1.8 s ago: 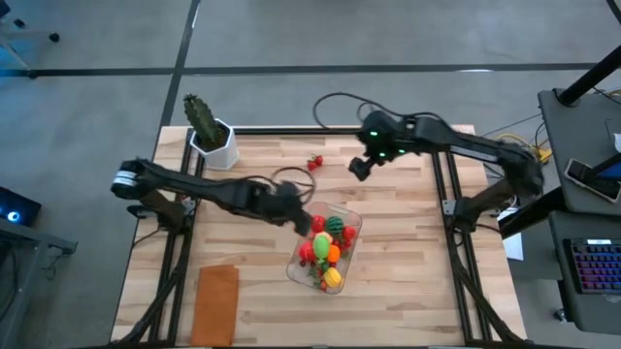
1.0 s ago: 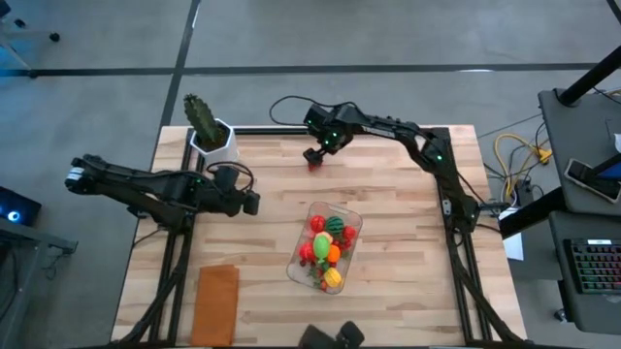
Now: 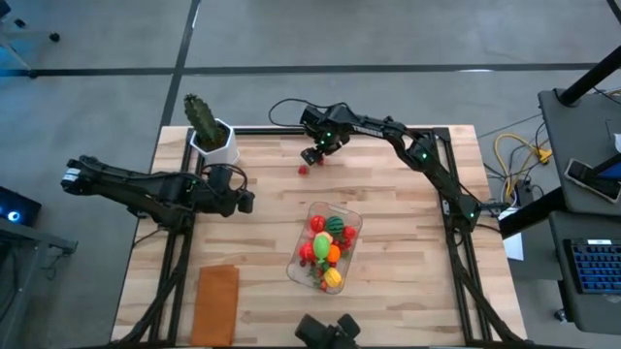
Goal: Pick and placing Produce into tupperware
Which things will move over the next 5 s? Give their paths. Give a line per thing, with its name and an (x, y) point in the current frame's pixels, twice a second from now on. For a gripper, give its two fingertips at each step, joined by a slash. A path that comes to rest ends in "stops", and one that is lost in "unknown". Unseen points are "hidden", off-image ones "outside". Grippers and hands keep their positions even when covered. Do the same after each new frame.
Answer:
small red strawberry: (319, 161) (321, 160) (321, 160) hidden hidden (338, 237) stops
robot's left gripper: (240, 192)/(254, 195) (239, 192)/(253, 195) (239, 192)/(253, 195) (249, 186)/(263, 188) (260, 186)/(274, 187) (267, 179)/(280, 185) (292, 166)/(299, 178) (302, 161)/(308, 173) (299, 163)/(306, 175) (301, 165)/(306, 173) (304, 166)/(307, 171)
robot's right gripper: (316, 162)/(325, 156) (318, 162)/(325, 158) (315, 161)/(321, 157) (314, 186)/(318, 180) (336, 222)/(339, 213) (322, 211)/(329, 194) (359, 136)/(374, 125) (369, 129)/(385, 120) (369, 133)/(384, 123) stops

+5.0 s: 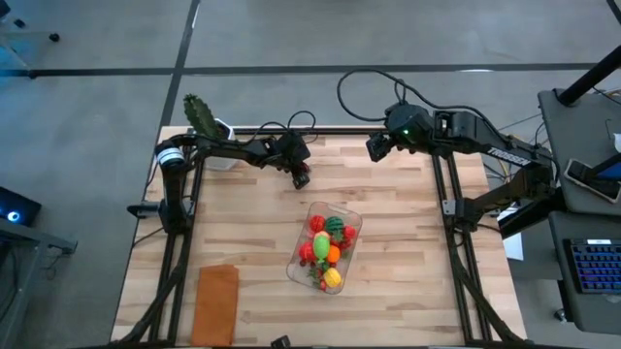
small red strawberry: (304, 170) (314, 174) (321, 221) (338, 235) (345, 244) stops
robot's left gripper: (304, 166)/(307, 171) (315, 172)/(316, 176) (326, 226)/(329, 230) (328, 223)/(335, 230) (307, 210)/(306, 228) (269, 192)/(265, 209) (247, 191)/(242, 207) (247, 194)/(245, 210) (250, 198)/(249, 214) stops
robot's right gripper: (371, 135)/(386, 127) (370, 139)/(385, 130) (371, 154)/(383, 142) (377, 167)/(384, 150) (399, 189)/(397, 172) (422, 180)/(420, 165) (439, 187)/(436, 173) (414, 201)/(409, 186) (392, 209)/(389, 196) stops

